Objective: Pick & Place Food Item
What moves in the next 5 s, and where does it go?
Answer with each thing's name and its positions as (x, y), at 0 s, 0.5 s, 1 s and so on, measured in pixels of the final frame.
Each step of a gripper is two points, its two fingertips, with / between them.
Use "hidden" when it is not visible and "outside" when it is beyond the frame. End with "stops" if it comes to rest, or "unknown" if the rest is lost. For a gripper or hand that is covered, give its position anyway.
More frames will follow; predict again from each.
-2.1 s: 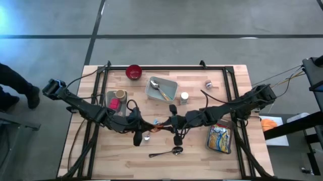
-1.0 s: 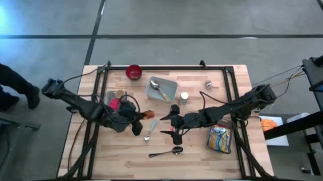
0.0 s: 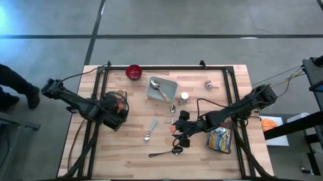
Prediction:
robot's left gripper: (117, 108)/(117, 108) (112, 110)/(112, 110) (112, 112)/(112, 112) (111, 113)/(111, 113) (111, 116)/(111, 116) (109, 116)/(114, 116) (110, 116)/(118, 118) (106, 112)/(114, 114) (122, 107)/(129, 110) (132, 98)/(139, 102) (131, 98)/(138, 102)
robot's right gripper: (172, 135)/(173, 125) (172, 136)/(173, 126) (173, 137)/(173, 127) (173, 138)/(173, 128) (173, 138)/(173, 128) (173, 138)/(173, 128) (173, 136)/(173, 126) (176, 121)/(179, 112) (183, 102)/(187, 94) (183, 93)/(189, 87) (182, 92)/(189, 87)

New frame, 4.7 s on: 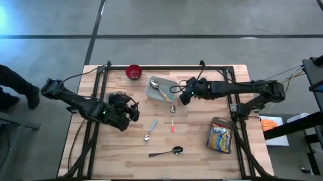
white-capped spice shaker: hidden hidden (184, 98) (184, 98) (185, 98) (184, 98) (184, 98) (181, 102) (174, 111) (169, 115) (164, 117)
robot's left gripper: (132, 98)/(139, 102) (131, 97)/(138, 102) (131, 97)/(138, 102) (131, 97)/(138, 103) (131, 98)/(138, 103) (131, 98)/(138, 103) (131, 98)/(138, 103) (131, 98)/(138, 103) (136, 103)/(141, 110) (144, 105)/(147, 113) (152, 108)/(155, 117)
robot's right gripper: (183, 92)/(190, 87) (182, 93)/(189, 88) (183, 98)/(190, 95) (180, 101)/(187, 97) (180, 99)/(188, 96) (181, 97)/(189, 95) (182, 95)/(188, 94) (179, 102)/(184, 99) (174, 115)/(176, 110) (169, 117)/(171, 111) (166, 120)/(167, 114)

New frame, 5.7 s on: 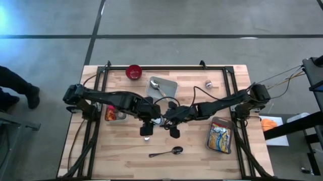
white-capped spice shaker: (157, 121) (158, 122) (157, 122) (155, 121) (153, 121) hidden hidden (124, 107) stops
robot's left gripper: (154, 115)/(154, 124) (158, 112)/(158, 126) (158, 117)/(157, 127) (158, 120)/(158, 127) (156, 118)/(156, 126) (134, 98)/(137, 103) (120, 97)/(126, 100) (121, 100)/(127, 102) (122, 102)/(128, 104) (122, 103)/(128, 104) (119, 103)/(130, 105)
robot's right gripper: (160, 126)/(160, 119) (159, 128)/(158, 121) (158, 129)/(157, 122) (159, 131)/(158, 124) (159, 132)/(157, 122) (163, 133)/(162, 123) (168, 141)/(167, 131) (170, 144)/(169, 134) (171, 146)/(170, 136) stops

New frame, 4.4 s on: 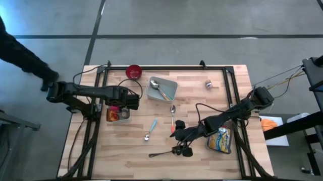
robot's left gripper: (122, 103)/(128, 104) (119, 103)/(129, 105) (120, 102)/(132, 105) (115, 100)/(127, 104) (120, 99)/(131, 103) (134, 109)/(143, 116) (134, 110)/(143, 116) (138, 108)/(145, 116) stops
robot's right gripper: (172, 148)/(170, 138) (172, 148)/(170, 138) (172, 148)/(170, 138) (172, 140)/(172, 130) (180, 120)/(183, 111) (180, 125)/(181, 115) (172, 119)/(177, 112) (171, 115)/(178, 110) (170, 118)/(177, 113) (172, 118)/(175, 116) (175, 118)/(175, 117)

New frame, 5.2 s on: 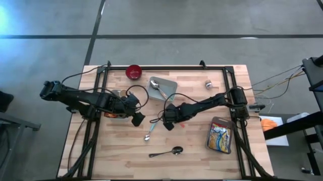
red-handled spoon: (175, 117) (176, 115) (167, 97) (163, 82) (162, 82) (160, 83) (161, 86) (161, 87) (161, 88) (161, 90) (160, 92)
robot's right gripper: (175, 117)/(175, 117) (174, 114)/(174, 114) (165, 96)/(165, 96) (160, 81)/(160, 81) (160, 82)/(160, 81) (158, 83)/(158, 83) (159, 86)/(159, 86) (160, 88)/(160, 88) (159, 89)/(160, 89) (159, 91)/(160, 89) (157, 92)/(159, 88)

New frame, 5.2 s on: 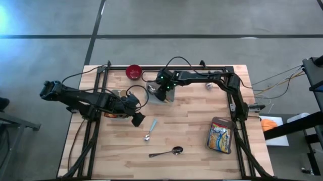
blue-handled spoon: (150, 130) (150, 130) (150, 130) (150, 130) (150, 130) (150, 130) (149, 129) (150, 123) (153, 108) (159, 92) (159, 94)
robot's left gripper: (137, 108)/(145, 117) (137, 108)/(145, 117) (136, 111)/(143, 120) (136, 101)/(140, 112) (132, 94)/(136, 106) (130, 93)/(135, 105) (129, 95)/(133, 106) stops
robot's right gripper: (157, 93)/(159, 89) (160, 94)/(161, 89) (161, 120)/(158, 113) (157, 128)/(154, 122) (156, 131)/(153, 125) (155, 130)/(152, 127) (155, 128)/(154, 128) (154, 122)/(154, 121) (155, 108)/(155, 107) (160, 88)/(160, 87) (159, 93)/(159, 93)

